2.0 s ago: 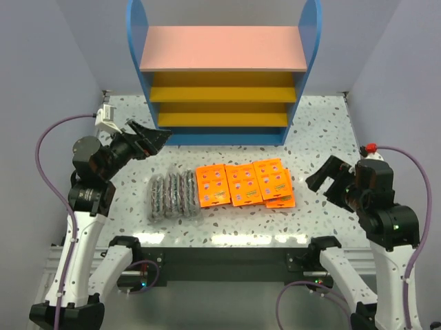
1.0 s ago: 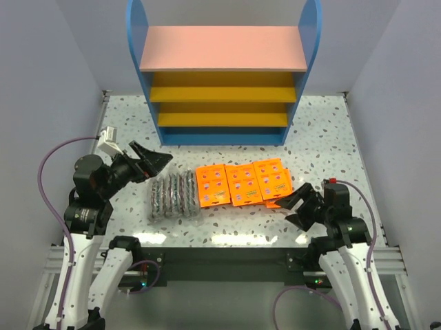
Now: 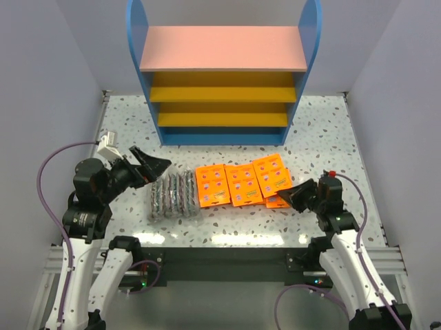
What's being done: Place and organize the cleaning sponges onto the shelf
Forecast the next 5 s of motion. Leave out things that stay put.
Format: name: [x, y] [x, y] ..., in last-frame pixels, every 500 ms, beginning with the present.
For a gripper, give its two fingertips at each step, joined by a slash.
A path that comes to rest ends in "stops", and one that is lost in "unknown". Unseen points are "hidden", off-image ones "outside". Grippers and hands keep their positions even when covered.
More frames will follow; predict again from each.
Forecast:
orange sponge box: [272, 176] [276, 156] [271, 125] [267, 99] [271, 92] [269, 86] [268, 80] [272, 78] [279, 79] stops
robot's right gripper: [278, 192]/[278, 192] [283, 168]/[283, 168] [278, 134]/[278, 134] [273, 109]/[272, 109] [275, 101]/[275, 101] [269, 100]/[269, 100] [269, 91]/[268, 92] [272, 91]/[272, 91] [282, 87]/[282, 94] [282, 117]/[284, 130] [265, 193]/[272, 204]

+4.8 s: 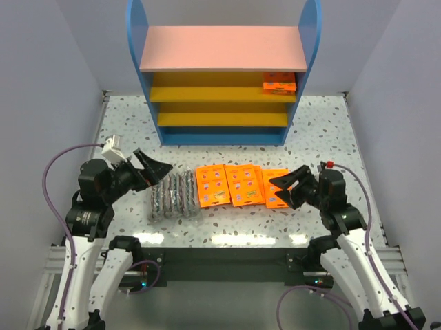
orange sponge box: [243, 184] [243, 184] [242, 182] [241, 163] [229, 123] [216, 103] [223, 93] [226, 84] stops
robot's left gripper: [154, 171]/[171, 165] [155, 172]/[172, 165] [156, 175]/[172, 166] [157, 176]/[173, 167] [158, 175]/[174, 166] [156, 175]/[173, 167] [155, 175]/[172, 167] [155, 175]/[171, 167] [153, 176]/[169, 167] [136, 198]/[155, 184] [146, 208]/[151, 205]
robot's right gripper: [270, 180]/[275, 192] [258, 199]/[266, 211] [251, 198]/[251, 199] [256, 176]/[256, 176] [238, 135]/[238, 135] [224, 111]/[224, 111] [229, 101]/[229, 101] [230, 91]/[230, 91] [229, 85]/[231, 98] [235, 110]/[243, 122] [242, 163]/[255, 171]

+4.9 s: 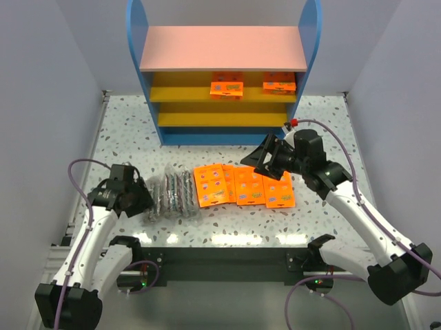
silver sponge pack in clear wrap: [152, 198] [145, 194] [141, 190] [146, 183] [145, 182] [145, 182] [144, 179] [150, 144] [160, 85] [169, 35] [169, 38]
robot's left gripper: [143, 210]/[153, 204] [141, 192]/[141, 192] [127, 186]/[148, 178] [138, 203]/[156, 188] [148, 204]/[157, 185] [147, 211]/[151, 191] [147, 196]/[148, 193] [127, 161]/[127, 160] [143, 108]/[143, 108] [163, 57]/[163, 56] [162, 48]/[162, 47]
robot's right gripper: [242, 161]/[254, 169] [244, 171]/[257, 176] [245, 176]/[259, 181] [245, 178]/[259, 182] [245, 181]/[260, 185] [244, 180]/[259, 184] [244, 179]/[259, 183] [243, 179]/[259, 183] [243, 176]/[258, 180] [240, 171]/[255, 175] [240, 171]/[254, 175]

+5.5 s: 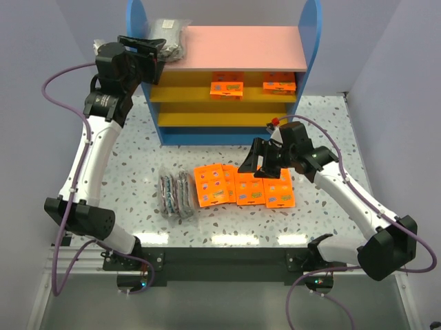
silver sponge pack in clear wrap: [167, 194] [167, 194] [168, 194] [160, 190] [152, 187] [145, 185] [145, 182] [145, 181] [147, 178] [142, 168] [159, 114]
silver sponge pack in clear wrap: [185, 195] [185, 195] [185, 195] [184, 195] [179, 199] [174, 201] stops
robot's left gripper: [162, 61]/[163, 40] [151, 113]/[156, 94] [153, 202]/[167, 190] [156, 192]/[156, 192] [136, 176]/[137, 176] [141, 167]/[166, 160] [139, 207]/[153, 188] [140, 209]/[145, 188] [143, 198]/[144, 192] [140, 186]/[140, 186] [155, 157]/[155, 157]
robot's right gripper: [239, 170]/[254, 174] [241, 170]/[256, 174] [244, 176]/[259, 180] [243, 177]/[259, 181] [242, 177]/[257, 182] [241, 176]/[257, 181] [241, 177]/[257, 181] [243, 181]/[259, 184] stops

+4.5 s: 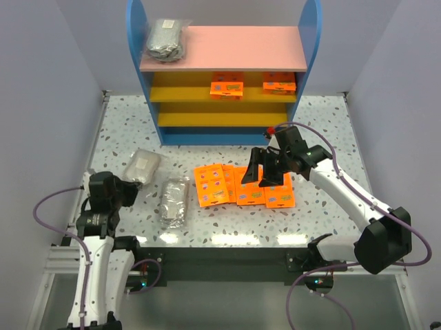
silver sponge pack in clear wrap: [142, 168] [160, 110] [192, 59] [232, 19] [221, 20] [223, 27] [223, 36] stops
robot's left gripper: [139, 184]/[139, 184] [156, 152]/[156, 152] [155, 64]/[155, 64] [222, 44]/[222, 44] [222, 43]/[222, 43] [229, 51]/[229, 51] [229, 55]/[231, 42] [212, 77]/[219, 53] [190, 166]/[202, 155] [196, 204]/[207, 193] [202, 214]/[213, 202]

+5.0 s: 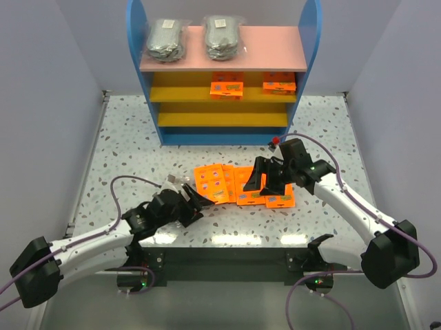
orange sponge box: [211, 185] [211, 185] [212, 185] [199, 171] [189, 154] [181, 127] [179, 106] [177, 92] [175, 83] stops
robot's left gripper: [202, 214]/[213, 202] [205, 205]/[211, 198] [204, 202]/[206, 200] [199, 191]/[199, 191] [179, 169]/[179, 169] [181, 146]/[181, 146] [170, 120]/[170, 120] [171, 107]/[171, 107] [167, 94]/[167, 94] [167, 94]/[167, 86] [161, 132]/[165, 119]

